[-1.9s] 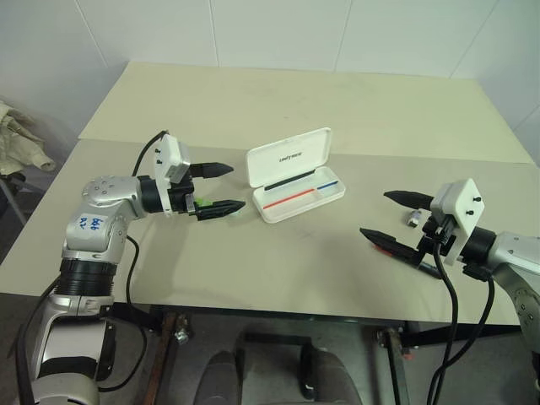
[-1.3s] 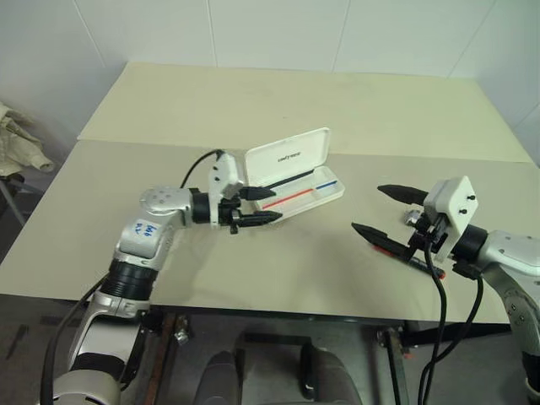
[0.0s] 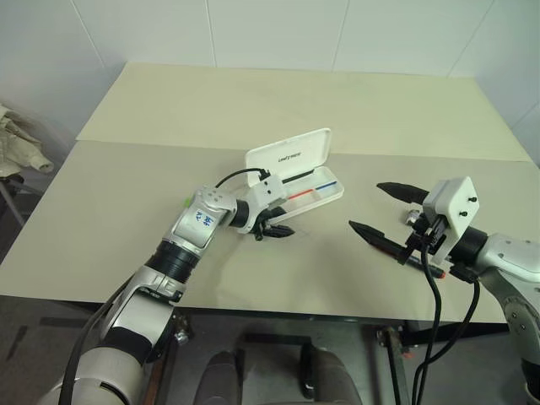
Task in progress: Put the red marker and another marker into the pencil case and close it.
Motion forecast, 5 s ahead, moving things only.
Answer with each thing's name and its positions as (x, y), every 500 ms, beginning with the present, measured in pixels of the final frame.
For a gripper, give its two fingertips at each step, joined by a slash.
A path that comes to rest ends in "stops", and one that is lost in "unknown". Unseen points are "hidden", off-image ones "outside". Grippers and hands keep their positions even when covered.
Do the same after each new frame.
white pencil case: (294, 175) (305, 183) (316, 216) (314, 214) stops
black marker with red cap: (408, 258) (408, 258) (408, 258) (408, 258) (408, 258) (408, 258) (408, 258) (404, 255) (401, 251) (408, 232) (332, 213)
left gripper: (287, 211)/(294, 232) (287, 220)/(291, 230) (283, 249)/(284, 255) (286, 247)/(288, 254) (289, 246)/(290, 252) (304, 239)/(297, 278) (284, 212)/(281, 251) (256, 198)/(252, 239) (250, 192)/(247, 234) (236, 193)/(238, 230) (236, 198)/(238, 236)
right gripper: (376, 185)/(348, 221) (388, 192)/(361, 227) (391, 193)/(365, 228) (391, 192)/(364, 226) (387, 194)/(360, 229) (383, 196)/(356, 231) (408, 221)/(387, 253) (418, 237)/(401, 265) (408, 251)/(401, 260) (416, 231)/(410, 242) (338, 209)/(335, 220)

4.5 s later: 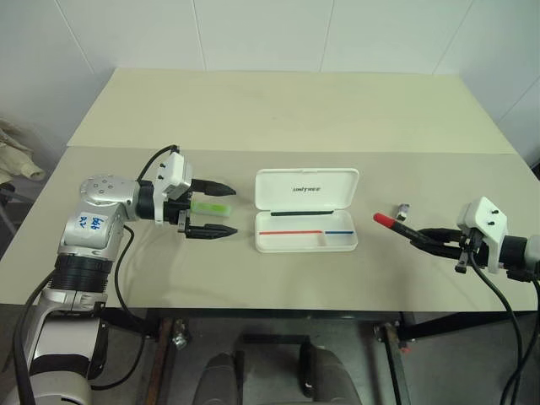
black marker with red cap: (408, 232) (332, 213) (313, 215) stops
left gripper: (236, 193)/(238, 230) (236, 198)/(238, 236) (235, 202)/(239, 240) (236, 202)/(240, 240) (226, 196)/(233, 233) (211, 189)/(220, 224) (207, 195)/(210, 228) (208, 198)/(206, 228) (211, 198)/(213, 221) (214, 201)/(216, 214) (216, 206)/(218, 219)
right gripper: (416, 231)/(410, 242) (338, 209)/(335, 220) (317, 211)/(316, 221) (314, 199)/(311, 231) (340, 194)/(332, 234) (375, 189)/(360, 231) (379, 191)/(361, 233) (381, 193)/(360, 234) (384, 193)/(360, 234) (387, 191)/(363, 232) (383, 194)/(360, 234)

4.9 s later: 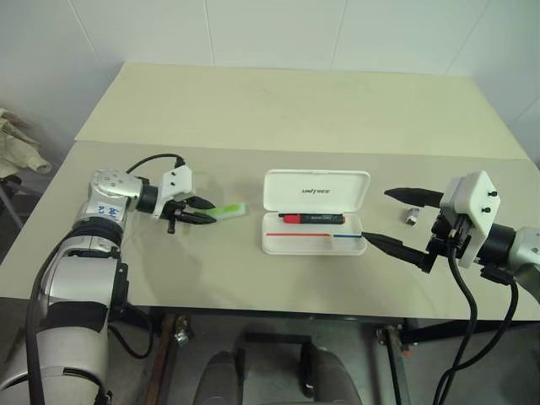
green highlighter: (218, 213) (222, 207) (267, 224) (297, 233) (303, 235) (301, 237) (297, 239) stops
left gripper: (215, 207)/(217, 220) (219, 201)/(220, 216) (262, 218)/(261, 234) (291, 226)/(290, 242) (299, 227)/(297, 243) (297, 229)/(296, 244) (302, 224)/(300, 253) (314, 201)/(309, 242) (301, 171)/(297, 215) (278, 160)/(278, 204) (274, 159)/(276, 204)
right gripper: (384, 192)/(361, 233) (378, 199)/(358, 238) (392, 206)/(370, 243) (396, 212)/(372, 249) (400, 213)/(373, 249) (398, 210)/(371, 246) (395, 209)/(368, 244) (403, 207)/(370, 234) (414, 214)/(381, 224) (415, 211)/(389, 213) (408, 208)/(397, 211)

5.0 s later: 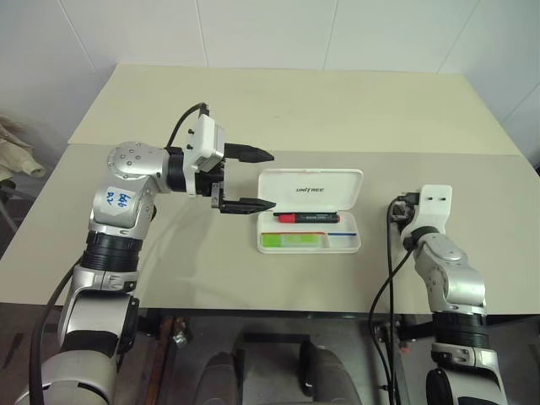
small eraser in dark sleeve: (403, 212) (385, 191) (354, 212) (339, 227) (341, 235) (344, 242) stops
left gripper: (274, 159)/(276, 204) (275, 157)/(277, 203) (270, 177)/(270, 221) (264, 201)/(262, 244) (262, 204)/(260, 247) (261, 202)/(259, 245) (248, 198)/(250, 234) (249, 190)/(250, 204) (257, 168)/(258, 171) (272, 161)/(274, 164) (279, 175)/(279, 179)
right gripper: (408, 208)/(397, 211) (389, 184)/(379, 189) (350, 205)/(346, 214) (332, 222)/(330, 231) (331, 221)/(328, 242) (332, 215)/(329, 251) (364, 197)/(355, 236) (373, 191)/(363, 231) (375, 187)/(363, 226) (375, 187)/(361, 226) (380, 187)/(367, 224)

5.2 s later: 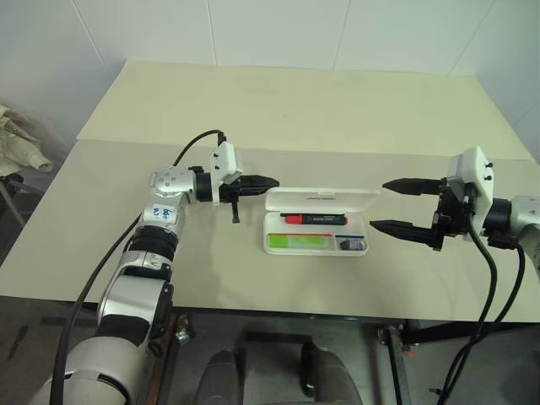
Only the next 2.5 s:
white pencil case: (319, 221) (317, 227) (316, 232) stops
left gripper: (279, 181)/(279, 185) (284, 207)/(283, 210) (290, 233)/(289, 236) (297, 240)/(296, 243) (286, 213)/(287, 224) (230, 176)/(241, 212)
right gripper: (382, 186)/(370, 223) (386, 190)/(372, 226) (386, 193)/(370, 230) (381, 196)/(364, 230) (375, 197)/(359, 233) (382, 202)/(366, 238)

